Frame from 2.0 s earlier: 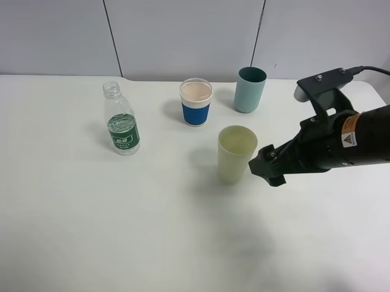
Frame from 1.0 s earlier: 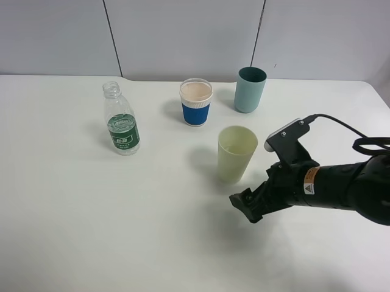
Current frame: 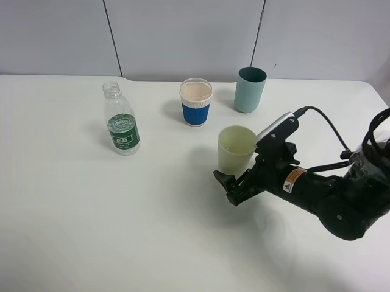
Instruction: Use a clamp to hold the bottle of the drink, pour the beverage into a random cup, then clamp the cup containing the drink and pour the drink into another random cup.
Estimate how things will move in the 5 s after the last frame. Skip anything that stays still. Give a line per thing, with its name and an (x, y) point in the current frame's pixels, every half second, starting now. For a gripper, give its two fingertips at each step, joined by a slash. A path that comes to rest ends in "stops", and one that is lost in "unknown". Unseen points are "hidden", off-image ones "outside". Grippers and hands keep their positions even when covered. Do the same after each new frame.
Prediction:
pale green plastic cup: (236, 155) (236, 155) (236, 155) (235, 154) (231, 153) (227, 154) (230, 146) (250, 100) (297, 77) (335, 56) (337, 45)
black robot gripper: (214, 172)/(255, 154) (212, 177)/(253, 159) (211, 182)/(252, 163) (206, 178)/(247, 159) (204, 172)/(242, 155) (208, 169)/(238, 156) (209, 161)/(240, 148) (221, 116)/(255, 107) (265, 93)/(300, 88) (302, 70)/(334, 70) (306, 58)/(329, 55)

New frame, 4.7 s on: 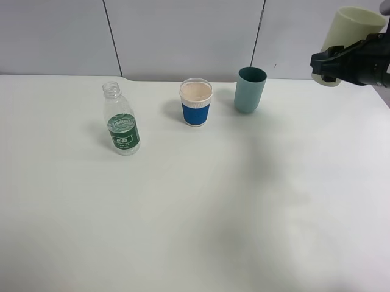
pale green plastic cup: (346, 46) (330, 45) (305, 40) (292, 37) (285, 40) (281, 39) (280, 37) (281, 36) (283, 34) (285, 34) (286, 33)
black robot gripper: (313, 58)/(342, 60) (300, 58)/(319, 51) (278, 56)/(291, 44) (266, 60)/(278, 45) (263, 68)/(272, 51) (265, 73)/(270, 54) (268, 75)/(271, 55) (271, 75)/(272, 54) (275, 75)/(276, 55) (280, 76)/(279, 56) (284, 77)/(281, 57)

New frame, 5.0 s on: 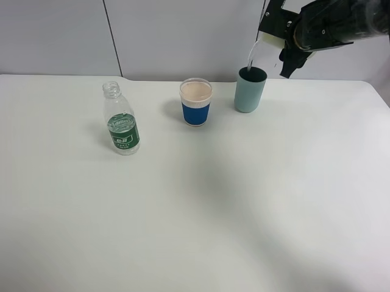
black robot gripper: (284, 77)/(282, 57) (286, 76)/(283, 57) (288, 77)/(283, 57) (290, 77)/(284, 58) (292, 77)/(285, 58) (295, 76)/(286, 58) (298, 75)/(288, 58) (300, 74)/(289, 57) (301, 74)/(289, 58) (305, 72)/(291, 58) (282, 73)/(278, 54)

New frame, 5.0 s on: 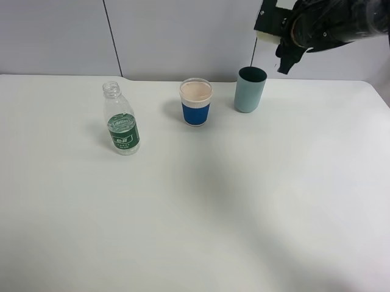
pale green plastic cup: (285, 26) (279, 26) (238, 0) (211, 36) (193, 75) (200, 120) (205, 138) (205, 145) stops
black robot gripper: (282, 73)/(278, 54) (250, 47)/(263, 32) (211, 18)/(230, 5) (187, 58)/(214, 47) (170, 100)/(202, 89) (179, 138)/(209, 127) (184, 154)/(213, 141) (184, 159)/(213, 147) (182, 162)/(218, 145) (205, 144)/(245, 123) (235, 118)/(278, 95)

